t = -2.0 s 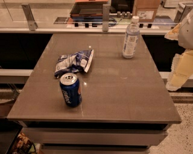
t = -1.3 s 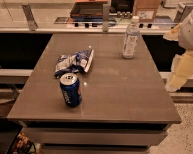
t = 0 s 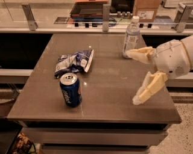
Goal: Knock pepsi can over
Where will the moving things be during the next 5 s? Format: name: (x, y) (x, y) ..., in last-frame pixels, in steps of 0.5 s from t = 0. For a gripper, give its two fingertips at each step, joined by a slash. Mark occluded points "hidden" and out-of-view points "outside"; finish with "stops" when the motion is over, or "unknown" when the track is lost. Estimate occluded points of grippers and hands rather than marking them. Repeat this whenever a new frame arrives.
white gripper with yellow fingers: (127, 53)/(135, 102) (110, 55)/(115, 102) (102, 56)/(100, 99) (100, 57)/(92, 96) (98, 55)/(90, 97) (94, 55)/(87, 99) (92, 61)/(83, 105) (88, 66)/(78, 109) (82, 66)/(72, 111) (73, 73)/(66, 99) (69, 75)/(63, 95)

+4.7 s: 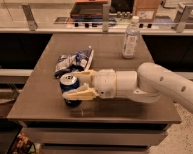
blue Pepsi can: (71, 90) (70, 89) (69, 89) (71, 88) (77, 86) (82, 83) (83, 81) (83, 80) (85, 82) (86, 84) (86, 87)
white gripper with yellow fingers: (69, 75)/(64, 95) (68, 75)/(63, 94) (68, 75)/(62, 94) (69, 74)/(63, 93) (73, 71)/(68, 90) (77, 69)/(72, 87) (76, 68)/(71, 86) (75, 69)/(70, 86) (77, 71)/(73, 88) (79, 76)/(75, 92) (80, 81)/(77, 96)

